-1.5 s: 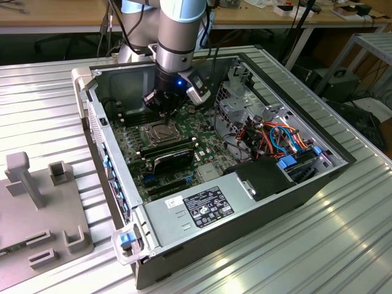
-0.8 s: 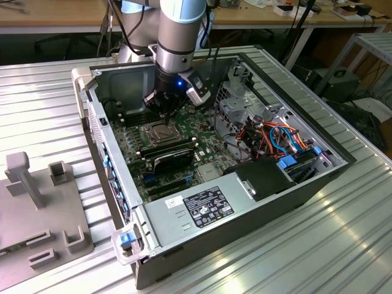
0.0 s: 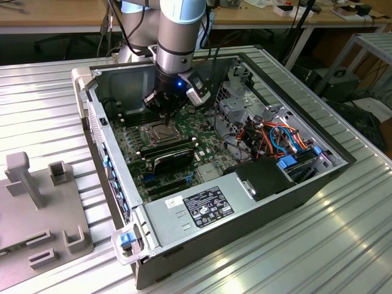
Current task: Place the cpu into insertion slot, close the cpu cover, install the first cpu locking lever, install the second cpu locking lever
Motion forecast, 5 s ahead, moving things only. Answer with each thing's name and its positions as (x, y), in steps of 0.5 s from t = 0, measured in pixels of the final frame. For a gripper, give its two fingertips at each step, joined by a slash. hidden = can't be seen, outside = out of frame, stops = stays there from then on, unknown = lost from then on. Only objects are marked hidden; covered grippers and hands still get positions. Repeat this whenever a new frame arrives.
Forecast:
gripper: (166, 121)/(165, 121) (166, 118)/(166, 119) (165, 117)/(165, 117) (162, 118)/(162, 118) (161, 116)/(161, 116) stops

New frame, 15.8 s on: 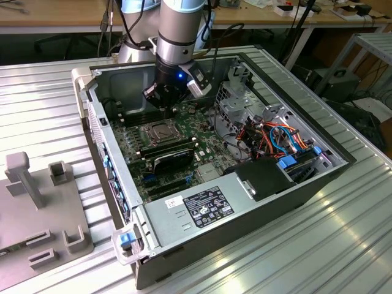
gripper: (166, 114)/(165, 114) (166, 115)/(166, 115) (167, 116)/(166, 116) (167, 116)/(167, 116) (168, 117)/(167, 117) (169, 119)/(168, 119) (169, 120)/(169, 120) stops

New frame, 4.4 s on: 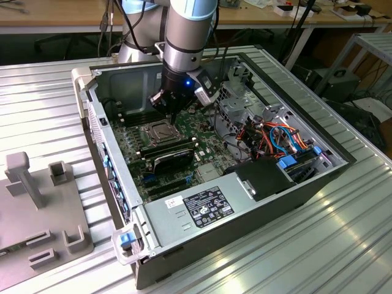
gripper: (171, 120)/(171, 120) (172, 121)/(171, 121) (172, 121)/(171, 121) (172, 121)/(172, 121) (173, 122)/(172, 122) (174, 123)/(174, 123) (175, 123)/(175, 123) (175, 122)/(175, 122) (176, 122)/(176, 122) (180, 129)/(180, 129) (181, 131)/(181, 131)

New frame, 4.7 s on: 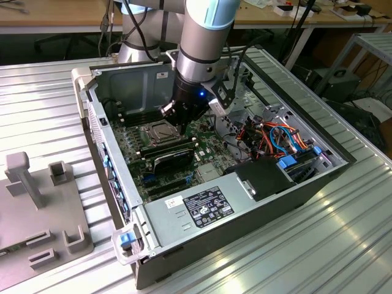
gripper: (181, 131)/(181, 131) (181, 131)/(181, 131) (181, 131)/(180, 131) (180, 131)/(179, 131) (175, 133)/(174, 133) (173, 133)/(173, 134) (174, 133)/(174, 133) (175, 134)/(175, 134) (172, 135)/(172, 135) (167, 137)/(167, 137) (164, 138)/(164, 138)

